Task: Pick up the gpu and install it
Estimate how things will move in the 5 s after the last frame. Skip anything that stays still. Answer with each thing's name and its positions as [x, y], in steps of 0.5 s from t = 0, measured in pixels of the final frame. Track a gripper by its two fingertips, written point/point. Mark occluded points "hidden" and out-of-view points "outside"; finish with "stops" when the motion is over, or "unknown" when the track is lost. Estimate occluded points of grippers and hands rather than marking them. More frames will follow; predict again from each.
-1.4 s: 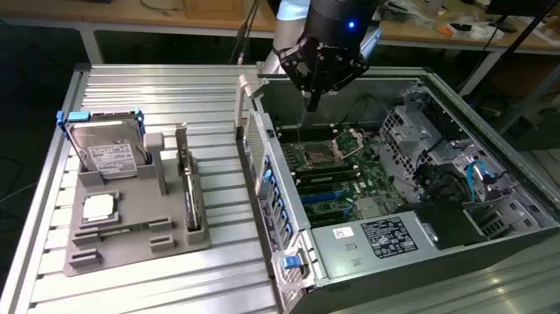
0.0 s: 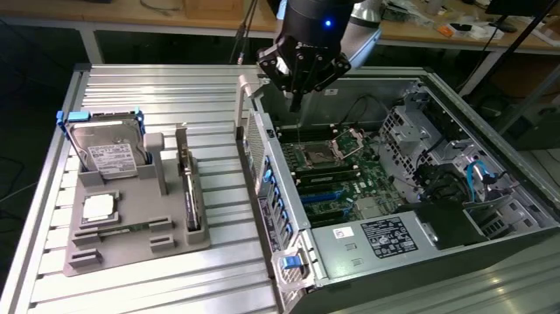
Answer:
gripper: [293, 108]/[293, 108] [286, 108]/[286, 108] [278, 108]/[278, 108] [273, 109]/[272, 109] [264, 109]/[264, 109] [255, 110]/[255, 110] [243, 111]/[243, 111] [229, 111]/[229, 111] [215, 112]/[214, 112] [200, 113]/[199, 113] [187, 114]/[187, 114]

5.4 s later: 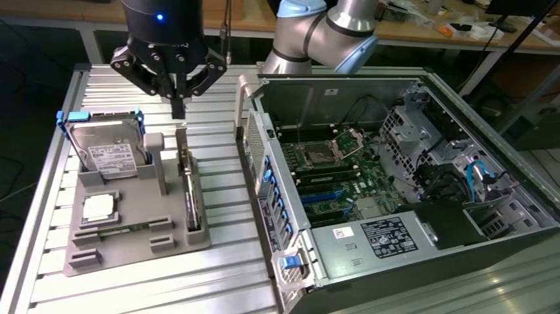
gripper: [180, 114]/[180, 114] [175, 115]/[174, 115] [175, 115]/[174, 115] [175, 115]/[174, 115] [182, 115]/[166, 115] [184, 115]/[164, 115] [182, 118]/[162, 119] [183, 132]/[164, 134] [183, 138]/[164, 141] [183, 146]/[164, 148] [184, 153]/[166, 156]

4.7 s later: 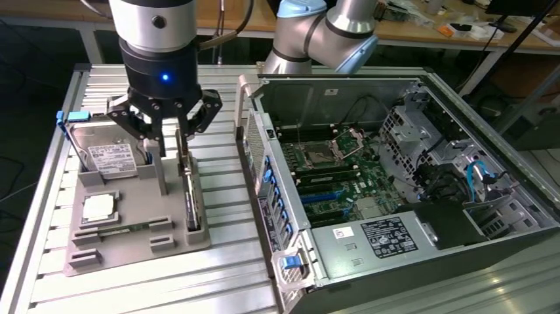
gripper: [183, 149]/[165, 151] [185, 156]/[167, 159] [188, 162]/[170, 165] [192, 166]/[174, 169] [193, 170]/[175, 173] [193, 174]/[176, 177] [194, 176]/[176, 178] [196, 176]/[174, 179] [198, 177]/[172, 180] [199, 180]/[173, 183] [199, 182]/[174, 185]

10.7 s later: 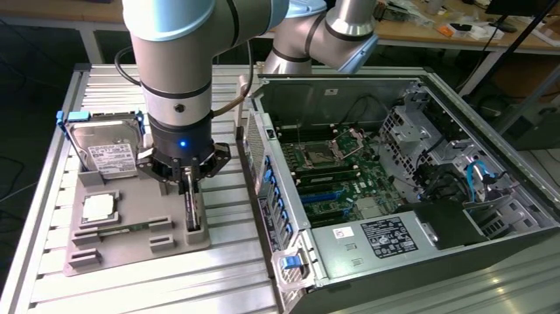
graphics card with metal bracket: [188, 187] [188, 186] [188, 184] [187, 180] [187, 176] [186, 171] [185, 166] [184, 158] [183, 149] [182, 139] [181, 129]
gripper: [194, 189]/[183, 190] [194, 189]/[183, 190] [194, 186]/[183, 188] [193, 181]/[182, 183] [193, 176]/[181, 177] [192, 170]/[180, 172] [192, 164]/[180, 165] [191, 157]/[179, 158] [190, 146]/[177, 147] [189, 134]/[176, 135] [188, 123]/[174, 124]

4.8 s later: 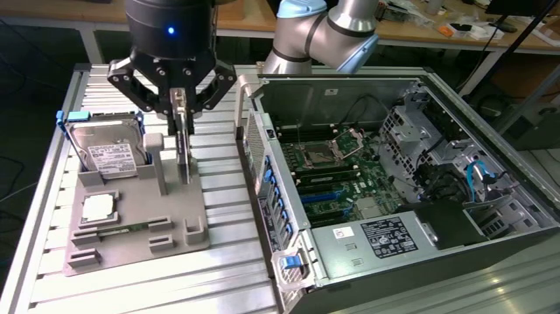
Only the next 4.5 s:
graphics card with metal bracket: [181, 133] [180, 123] [179, 113] [178, 102] [177, 90] [176, 78] [188, 76] [204, 76] [219, 76] [228, 76]
gripper: [189, 127]/[175, 128] [188, 117]/[173, 117] [187, 105]/[172, 106] [186, 94]/[170, 95] [185, 83]/[169, 84] [184, 71]/[167, 71] [189, 71]/[172, 71] [206, 71]/[190, 71] [222, 71]/[207, 71] [238, 71]/[223, 71]

